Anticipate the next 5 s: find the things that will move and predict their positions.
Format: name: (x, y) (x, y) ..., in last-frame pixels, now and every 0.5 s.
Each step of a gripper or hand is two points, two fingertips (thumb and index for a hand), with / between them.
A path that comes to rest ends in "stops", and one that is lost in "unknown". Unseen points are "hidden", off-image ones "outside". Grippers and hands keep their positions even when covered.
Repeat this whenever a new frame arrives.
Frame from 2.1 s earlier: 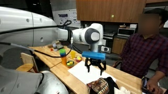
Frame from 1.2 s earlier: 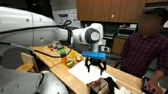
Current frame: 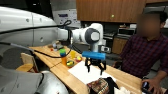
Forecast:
gripper: (101, 75)/(90, 72) (101, 75)/(90, 72) (101, 75)/(90, 72) (101, 75)/(90, 72) (101, 75)/(90, 72) (101, 75)/(90, 72) (101, 75)/(90, 72) (101, 77)/(90, 74) (105, 91)/(93, 85) (105, 91)/(93, 85) (103, 89)/(93, 84)

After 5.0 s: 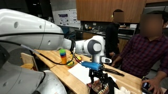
hand on the right: (142, 82)/(149, 90) (143, 84)/(149, 90) (143, 84)/(149, 91) (142, 85)/(149, 91) (139, 81)/(145, 87) (134, 73)/(137, 78) (135, 69)/(140, 76) (135, 66)/(140, 72) (135, 65)/(139, 71) (138, 72)/(142, 78) (140, 80)/(145, 86)
gripper: (103, 89)/(93, 84) (104, 92)/(97, 86) (117, 88)/(108, 82) (119, 84)/(109, 79) (119, 74)/(109, 72) (115, 71)/(105, 70) (106, 70)/(97, 68) (96, 72)/(89, 69) (101, 79)/(93, 76) (103, 79)/(94, 76) (106, 87)/(97, 84)

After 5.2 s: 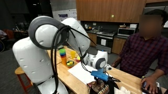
gripper: (105, 87)/(98, 84) (102, 86)/(99, 84) (103, 86)/(98, 84) (103, 86)/(98, 84) (103, 86)/(98, 84) (103, 86)/(98, 84) (103, 86)/(98, 84) (103, 86)/(98, 84) (102, 85)/(94, 80) (99, 84)/(92, 80) (102, 85)/(94, 81)

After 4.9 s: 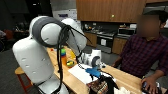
black printed T-shirt: (102, 87) (102, 88) (102, 88) (102, 88) (102, 88) (102, 88) (103, 88) (103, 87) (104, 87) (105, 84) (110, 77)
gripper: (101, 84)/(93, 81) (110, 88)/(100, 86) (102, 77)/(94, 76) (101, 79)/(93, 76) (98, 82)/(91, 78) (105, 84)/(96, 81) (107, 83)/(99, 81) (105, 83)/(102, 82) (103, 82)/(102, 82) (106, 77)/(106, 76) (116, 62)/(115, 62)

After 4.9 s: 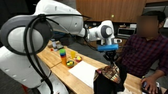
black printed T-shirt: (110, 79) (112, 72) (109, 74) (106, 78) (110, 76) (118, 67) (123, 54) (122, 55) (122, 54) (120, 52) (120, 52)
gripper: (113, 66)/(112, 66) (115, 56)/(114, 56) (112, 59)/(111, 59) (108, 65)/(107, 65) (114, 63)/(113, 63) (122, 49)/(121, 49) (130, 30)/(129, 31) (130, 30)/(128, 31) (128, 29)/(127, 30) (125, 27)/(124, 27) (125, 27)/(124, 27)

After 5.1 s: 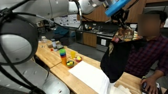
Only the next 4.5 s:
black printed T-shirt: (120, 52) (120, 52) (113, 57) (107, 62) (111, 67) (133, 61) (147, 68) (148, 82) (134, 90) (129, 91)
hand on the right: (141, 83)/(146, 90) (141, 83)/(146, 90) (141, 83)/(146, 90) (141, 83)/(146, 90) (141, 83)/(146, 90) (141, 83)/(146, 90) outside (140, 78)/(143, 85) (140, 81)/(143, 88) (138, 81)/(143, 89)
gripper: (125, 27)/(124, 27) (125, 27)/(124, 27) (119, 31)/(118, 32) (113, 39)/(113, 40) (117, 43)/(116, 44) (141, 30)/(140, 30) outside/(167, 26) outside outside/(167, 50) outside/(167, 50)

